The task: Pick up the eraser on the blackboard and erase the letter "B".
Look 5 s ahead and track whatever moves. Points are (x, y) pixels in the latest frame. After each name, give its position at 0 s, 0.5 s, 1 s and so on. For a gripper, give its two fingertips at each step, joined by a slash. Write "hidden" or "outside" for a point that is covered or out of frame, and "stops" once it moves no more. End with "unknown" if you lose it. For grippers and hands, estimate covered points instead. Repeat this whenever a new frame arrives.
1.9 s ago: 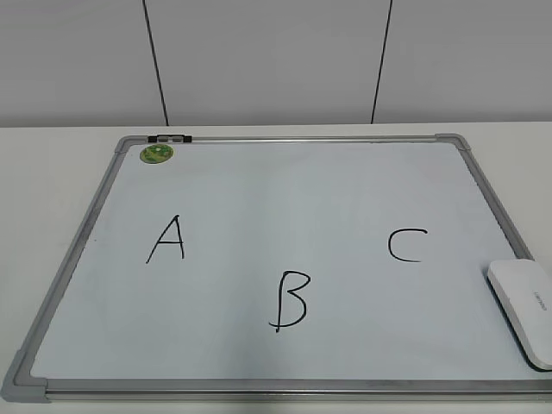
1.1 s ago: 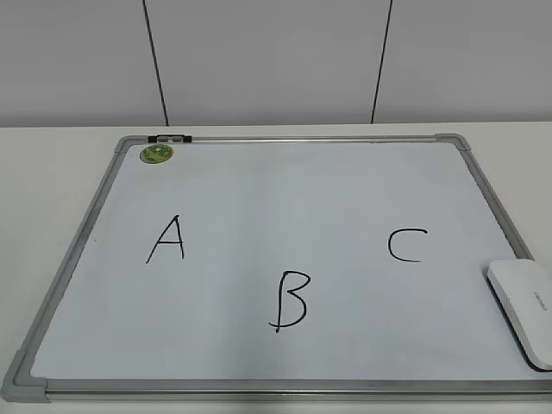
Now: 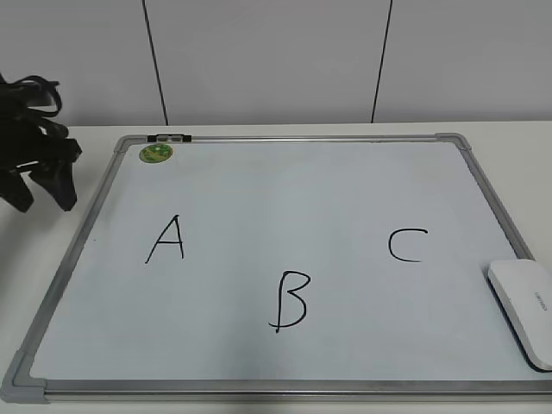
left gripper: (24, 211)/(68, 210) (51, 196)/(85, 195) (61, 209)/(89, 208) (66, 220)/(92, 219) (70, 222)/(92, 221) (76, 225)/(93, 224) stops

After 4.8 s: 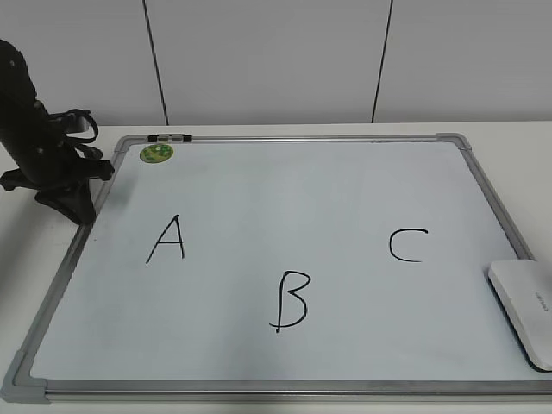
white eraser: (530, 313) (530, 313) (530, 313) (530, 313) (532, 284) (428, 232) (357, 255) (323, 279) (293, 302) (262, 325) (283, 299)
right gripper: outside outside (516, 320)/(550, 315) (509, 325)/(550, 318) (515, 297)/(550, 288) (404, 250)/(455, 230) (338, 275)/(383, 249) (302, 303)/(348, 273) (268, 330)/(315, 297) (234, 357)/(282, 321) (252, 316)/(301, 289)

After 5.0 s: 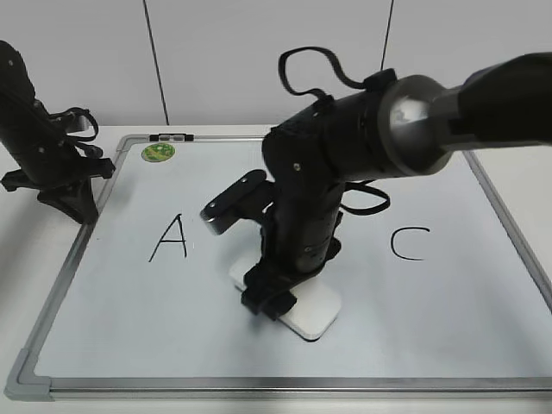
white eraser: (285, 296) (327, 256) (415, 190) (509, 170) (513, 190) (494, 216) (491, 221) stops
left gripper: (82, 223)/(92, 223) (83, 223)/(93, 223) (83, 223)/(93, 223) (83, 223)/(93, 223) (83, 223)/(93, 223) (83, 223)/(93, 223) (83, 223)/(93, 223) (36, 168)/(65, 164) outside outside outside
right gripper: (254, 312)/(304, 285) (300, 269)/(347, 245) (390, 201)/(440, 182) (484, 177)/(535, 167) (488, 196)/(540, 189) (471, 220)/(525, 215) (469, 200)/(524, 199) (502, 135)/(550, 130) outside outside outside

